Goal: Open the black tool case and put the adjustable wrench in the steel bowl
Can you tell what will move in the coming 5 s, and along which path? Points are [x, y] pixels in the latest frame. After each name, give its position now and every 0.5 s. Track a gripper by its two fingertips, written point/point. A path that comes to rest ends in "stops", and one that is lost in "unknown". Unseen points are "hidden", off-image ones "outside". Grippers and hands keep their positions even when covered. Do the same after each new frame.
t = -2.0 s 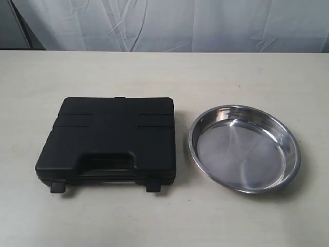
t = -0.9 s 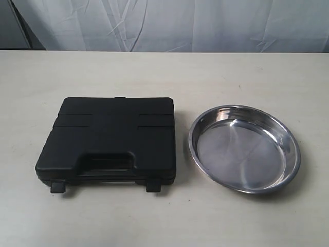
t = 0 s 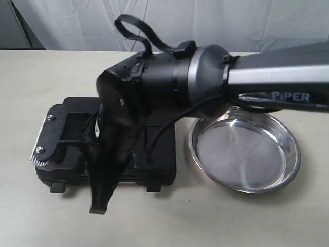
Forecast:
robot's right gripper: [98, 173]/[99, 167] [101, 196]/[102, 168] [104, 175]/[108, 150] [113, 177]/[114, 168] [105, 161]/[107, 148] [108, 176]/[110, 166] [98, 179]/[101, 170] [101, 178]/[104, 168] [101, 176]/[105, 167] [103, 183]/[108, 168] [97, 158]/[101, 148]

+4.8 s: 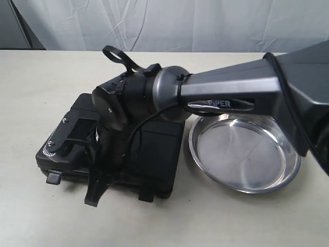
black tool case: [112, 144] [111, 137] [101, 137] [92, 142] [83, 146] [68, 159] [59, 171] [67, 166] [78, 161] stops
adjustable wrench with black handle: hidden hidden [112, 150] [80, 159] [48, 168] [29, 173] hidden [15, 182] [23, 179] [26, 178] [26, 178]
robot's right gripper: [104, 176]/[107, 167] [94, 116]/[98, 105] [85, 68]/[89, 61] [141, 26]/[146, 20] [142, 32]/[147, 26] [156, 97]/[156, 97] [136, 108]/[136, 108] [126, 138]/[126, 138] [148, 120]/[148, 120] [57, 126]/[57, 126] [5, 172]/[20, 161]

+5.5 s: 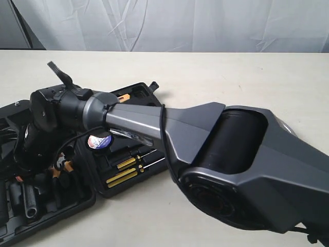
black tool case: [80, 160] [78, 161] [78, 161] [78, 161] [78, 161] [77, 161] [77, 161] [75, 162] [80, 158] [88, 151] [88, 151]
adjustable wrench with black handle: [26, 178] [24, 179] [24, 179] [24, 179] [23, 179] [23, 179] [23, 179] [20, 180] [28, 173] [41, 164] [41, 164]
robot's right gripper: [14, 178]/[28, 169] [20, 170]/[20, 170] [19, 170]/[19, 170] [4, 175]/[28, 163] [10, 176]/[35, 164] [23, 171]/[24, 171] [14, 173]/[35, 161] [9, 177]/[28, 166] [36, 164]/[54, 155] [31, 152]/[50, 143] [29, 158]/[47, 148]

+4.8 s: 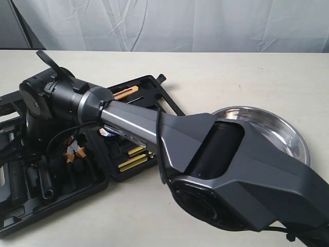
black tool case: [88, 151] [88, 151] [88, 150] [90, 147] [95, 141] [96, 140] [97, 140] [97, 140] [97, 139] [98, 137] [99, 133]
adjustable wrench with black handle: [41, 164] [41, 164] [42, 163] [44, 160] [53, 155] [56, 155] [56, 155] [56, 155] [57, 154] [60, 153] [65, 145]
robot's right gripper: [26, 158]/[45, 148] [28, 160]/[46, 150] [32, 158]/[47, 150] [35, 157]/[49, 148] [44, 150]/[56, 141] [45, 148]/[55, 140] [42, 142]/[44, 141] [41, 154]/[63, 139] [49, 155]/[62, 147] [52, 146]/[63, 138] [58, 139]/[68, 130]

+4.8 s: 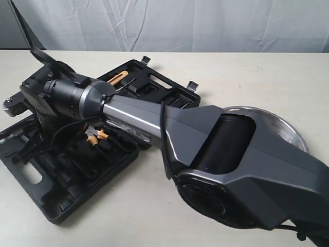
adjustable wrench with black handle: [65, 151] [65, 133] [76, 114] [115, 77] [190, 94] [242, 136] [251, 150] [250, 154] stops
robot's right gripper: [55, 143]/[65, 134] [51, 124]/[62, 115] [71, 108]/[81, 99] [107, 57]/[118, 50] [181, 78]/[192, 71] [247, 128]/[260, 124] [248, 146]/[260, 143] [248, 146]/[260, 142] [254, 145]/[274, 140] [299, 111]/[300, 110] outside

